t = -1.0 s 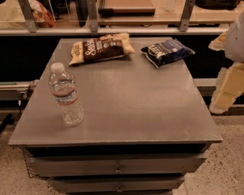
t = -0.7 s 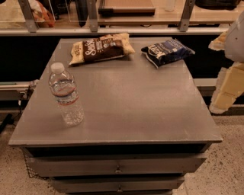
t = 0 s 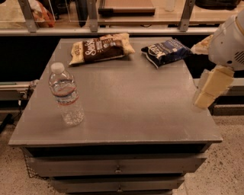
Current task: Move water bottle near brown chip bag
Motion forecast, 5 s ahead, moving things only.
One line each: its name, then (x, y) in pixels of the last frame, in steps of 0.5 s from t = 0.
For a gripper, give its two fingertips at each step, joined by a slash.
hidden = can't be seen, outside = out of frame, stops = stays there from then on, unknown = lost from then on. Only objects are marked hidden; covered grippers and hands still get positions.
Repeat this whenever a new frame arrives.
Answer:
clear plastic water bottle: (66, 95) (66, 95) (66, 95) (66, 95) (66, 95) (66, 95) (64, 91) (91, 72) (100, 66) (108, 61) (118, 48)
robot gripper with yellow fingers: (197, 109)/(192, 50) (170, 112)/(168, 58) (138, 114)/(142, 64) (107, 116)/(114, 65) (83, 120)/(94, 69) (61, 119)/(73, 77) (51, 104)/(60, 83) (79, 84)/(88, 64) (88, 78)/(97, 58) (96, 71)/(105, 52) (106, 54)/(116, 41)

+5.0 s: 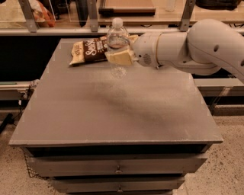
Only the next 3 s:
clear plastic water bottle: (118, 48) (119, 41) (117, 38) (115, 38) (113, 38) (112, 41) (114, 41)
robot gripper with yellow fingers: (106, 54)/(116, 41) (107, 46)/(116, 36) (106, 42)/(115, 32) (104, 41)/(113, 32) (101, 42)/(109, 32) (97, 48)/(107, 33) (96, 54)/(109, 33)

